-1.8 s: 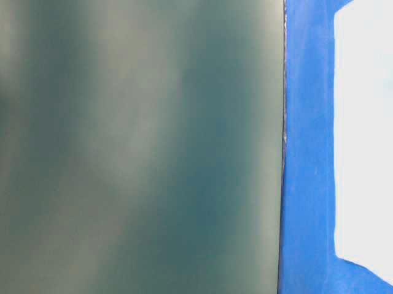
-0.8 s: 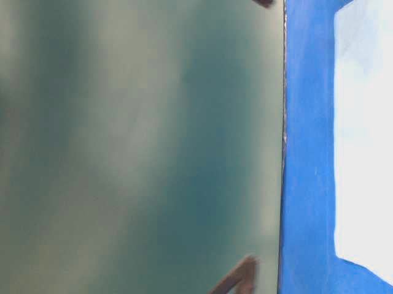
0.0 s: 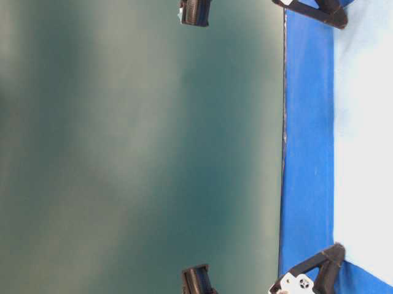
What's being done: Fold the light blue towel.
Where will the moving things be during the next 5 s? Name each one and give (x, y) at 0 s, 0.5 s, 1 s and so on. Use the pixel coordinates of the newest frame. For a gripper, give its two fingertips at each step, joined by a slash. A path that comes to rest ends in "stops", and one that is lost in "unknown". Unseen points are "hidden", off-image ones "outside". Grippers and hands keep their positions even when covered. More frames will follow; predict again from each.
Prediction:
light blue towel: (366, 138) (365, 137) (367, 130) (369, 122) (383, 105) hidden (392, 15) (392, 15) (392, 31) (392, 61) (392, 86)
left gripper: (338, 244)/(343, 247) (337, 243)/(341, 246) (351, 258)/(356, 262) (364, 274)/(370, 277) outside outside outside (377, 289)/(390, 293) (380, 289)/(391, 293) (387, 288)/(392, 293) (392, 287)/(392, 293)

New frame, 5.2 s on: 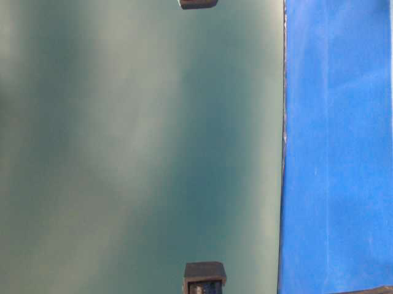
light blue towel: (392, 86) (356, 130) (340, 150) (324, 114) (327, 79) (322, 45) (331, 50) (351, 84) (357, 98) (358, 111) (358, 111)
left gripper: (392, 288)/(392, 293) (327, 287)/(331, 291) (294, 281)/(301, 286) (286, 187)/(294, 194) (282, 65)/(291, 72) (284, 14)/(293, 16) (320, 41)/(327, 43) (379, 109)/(380, 116) (392, 149)/(392, 159) (392, 217)/(392, 234) (297, 272)/(315, 292)
right gripper: outside outside outside (238, 32)/(243, 28) (218, 91)/(222, 88) (224, 75)/(229, 72) (243, 82)/(247, 79) (265, 120)/(269, 117) (273, 130)/(277, 126) (272, 128)/(277, 124) (236, 76)/(240, 72)

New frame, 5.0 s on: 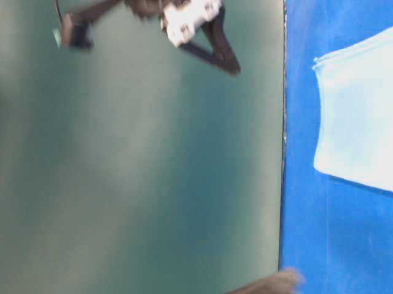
light blue towel: (358, 111) (358, 111) (358, 111) (358, 111) (360, 112) (359, 113) (353, 113) (345, 115) (335, 118) (368, 111) (381, 113)
left gripper: (295, 274)/(313, 293) outside (196, 286)/(203, 289) (244, 203)/(250, 206) (303, 168)/(309, 171) (325, 161)/(330, 164) (312, 164)/(317, 167) (294, 168)/(300, 171) (276, 171)/(283, 175) (356, 192)/(365, 197) (390, 215)/(391, 222)
right gripper: (235, 75)/(239, 70) (198, 1)/(202, 0) (214, 18)/(220, 12) (274, 53)/(279, 49) (318, 66)/(322, 61) (328, 69)/(332, 64) (311, 72)/(315, 67) (293, 68)/(297, 64) (279, 60)/(284, 56) (339, 30)/(346, 24) (386, 10)/(387, 5)

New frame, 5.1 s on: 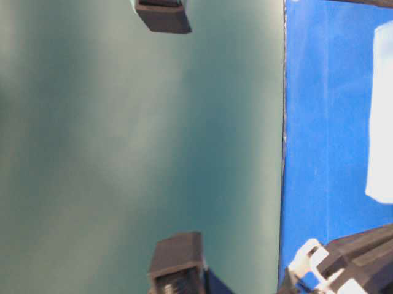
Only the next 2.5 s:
left gripper: (392, 219)/(392, 227) (392, 211)/(392, 230) (373, 202)/(392, 228) outside outside outside
right gripper: (392, 7)/(392, 2) (392, 7)/(392, 0) (381, 16)/(392, 0) outside outside outside

